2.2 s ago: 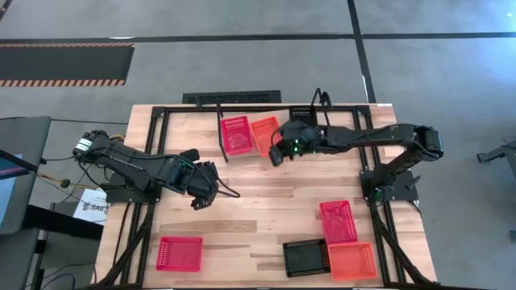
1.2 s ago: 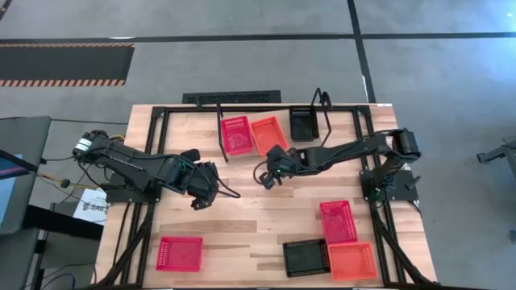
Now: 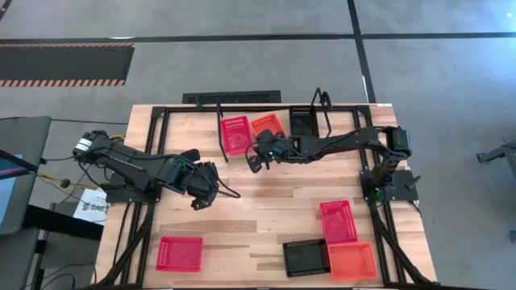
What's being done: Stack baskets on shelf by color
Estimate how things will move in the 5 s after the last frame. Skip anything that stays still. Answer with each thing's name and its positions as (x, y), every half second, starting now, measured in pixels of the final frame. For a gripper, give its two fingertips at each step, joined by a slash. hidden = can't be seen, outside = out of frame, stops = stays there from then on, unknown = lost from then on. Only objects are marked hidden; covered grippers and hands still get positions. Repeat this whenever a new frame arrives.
robot's right gripper: (252, 148)/(252, 148) (268, 144)/(268, 144) (268, 145)/(268, 145) (265, 147)/(265, 147) (255, 143)/(255, 143) (265, 176)/(265, 176) (268, 162)/(268, 162) (264, 157)/(264, 157) (271, 170)/(271, 170) (268, 159)/(268, 159) (257, 154)/(257, 154)

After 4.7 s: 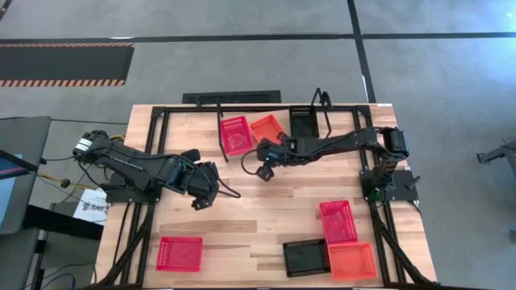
robot's right gripper: (262, 156)/(262, 156) (264, 165)/(264, 165) (264, 162)/(264, 162) (255, 152)/(255, 152) (253, 154)/(253, 154) (265, 143)/(265, 143) (264, 143)/(264, 143) (267, 141)/(267, 141) (262, 145)/(262, 145) (264, 127)/(264, 127) (268, 117)/(268, 117)

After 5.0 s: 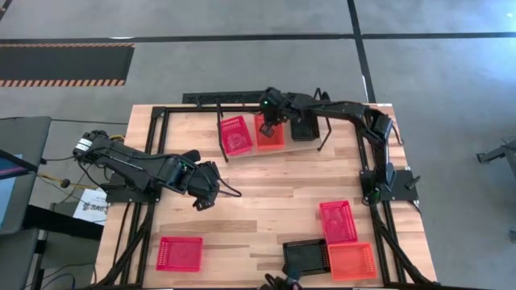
robot's right gripper: (268, 117)/(268, 117) (267, 118)/(267, 118) (274, 144)/(274, 144) (278, 142)/(278, 142) (261, 162)/(261, 162) (273, 161)/(273, 161) (274, 151)/(274, 151) (281, 151)/(281, 151) (294, 131)/(294, 131) (298, 130)/(298, 130) (300, 141)/(300, 141)

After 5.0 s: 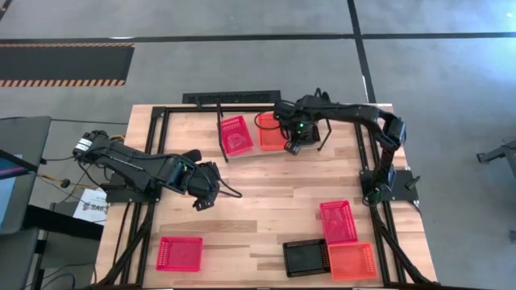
robot's left gripper: (208, 176)/(210, 184) (208, 176)/(210, 184) (208, 172)/(211, 180) (203, 168)/(203, 168) (213, 160)/(213, 160) (199, 150)/(199, 150) (207, 139)/(207, 139) (212, 132)/(212, 132) (224, 123)/(224, 123) (222, 121)/(222, 121) (193, 149)/(193, 149)
robot's right gripper: (300, 141)/(300, 141) (294, 130)/(294, 130) (257, 143)/(257, 143) (276, 161)/(276, 161) (313, 163)/(313, 163) (314, 161)/(314, 161) (314, 161)/(314, 161) (313, 160)/(313, 160) (313, 160)/(313, 160) (313, 160)/(313, 160) (312, 154)/(312, 154)

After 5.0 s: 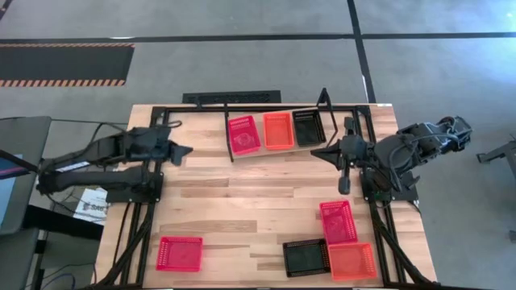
pink plastic basket: (180, 254) (180, 254) (180, 254) (180, 254) (180, 254) (191, 248) (231, 176) (239, 128) (248, 109) (244, 96) (249, 93)
robot's left gripper: (193, 149)/(193, 149) (187, 208)/(187, 208) (174, 229)/(174, 229) (180, 236)/(180, 239) (182, 238)/(181, 244) (186, 237)/(186, 237) (224, 172)/(224, 172) (229, 124)/(229, 124) (238, 104)/(238, 104) (234, 91)/(234, 91) (237, 85)/(237, 85)
robot's right gripper: (312, 154)/(312, 154) (310, 148)/(310, 148) (309, 148)/(309, 147) (304, 161)/(304, 160) (307, 169)/(307, 168) (307, 169)/(307, 168) (307, 168)/(307, 168) (308, 139)/(308, 139) (286, 122)/(287, 121) (285, 107)/(285, 106) (269, 110)/(275, 104)

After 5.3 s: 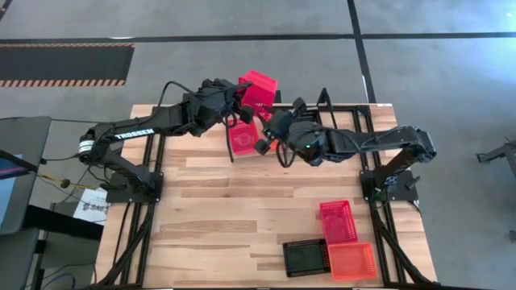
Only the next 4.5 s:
pink plastic basket: (256, 96) (254, 93) (255, 93) (251, 95) (250, 100) (254, 105) (258, 108) (255, 109) (250, 116) (245, 122)
robot's left gripper: (245, 89)/(245, 89) (242, 86)/(242, 86) (243, 87)/(243, 87) (244, 94)/(244, 94) (232, 92)/(235, 94) (233, 92)/(237, 97) (249, 126)/(251, 132) (232, 136)/(235, 142) (204, 134)/(206, 137) (199, 133)/(199, 133)
robot's right gripper: (257, 112)/(264, 105) (261, 108)/(268, 101) (265, 106)/(272, 100) (269, 97)/(272, 95) (272, 109)/(272, 109) (272, 120)/(272, 120) (275, 107)/(275, 107) (275, 107)/(275, 107) (266, 108)/(266, 108) (259, 109)/(259, 109)

